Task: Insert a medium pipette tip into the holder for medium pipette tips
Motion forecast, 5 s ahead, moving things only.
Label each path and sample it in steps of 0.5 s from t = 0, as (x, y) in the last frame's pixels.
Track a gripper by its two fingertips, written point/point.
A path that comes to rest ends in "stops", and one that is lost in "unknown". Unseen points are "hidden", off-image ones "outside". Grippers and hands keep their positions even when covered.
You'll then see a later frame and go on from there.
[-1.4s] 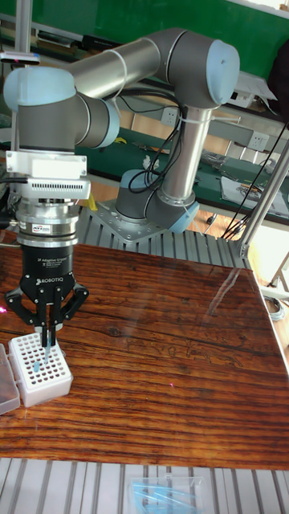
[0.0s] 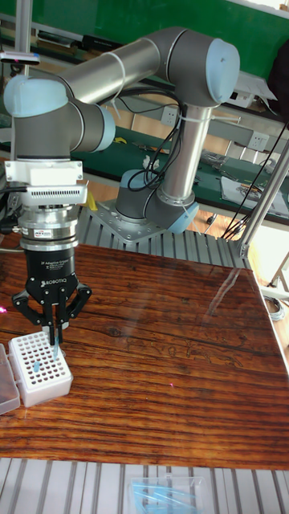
blue pipette tip: (56, 346) (56, 346) (56, 346) (56, 349) (56, 352) (57, 354) (58, 356) (59, 356) (59, 357) stops
black two-finger gripper: (52, 345)/(61, 342) (52, 345)/(61, 342) (52, 345)/(61, 343) (52, 348)/(61, 346) (52, 351)/(61, 349) (53, 353)/(62, 351) (54, 355)/(63, 353) (55, 355)/(63, 354) stops

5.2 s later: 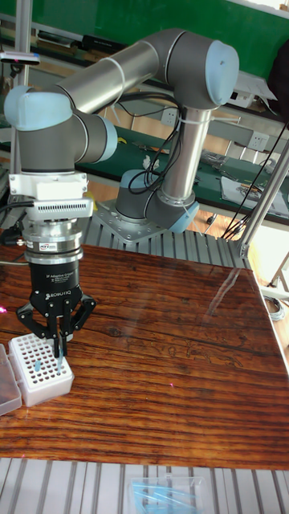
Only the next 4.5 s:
blue pipette tip: (61, 359) (60, 363) (60, 366) (59, 370) stops
black two-finger gripper: (56, 357)/(65, 355) (55, 358)/(67, 355) (53, 359)/(69, 355) (51, 360)/(71, 355) (76, 350)/(87, 348) (95, 341)/(99, 341) (92, 339)/(96, 340) (90, 337)/(94, 338) stops

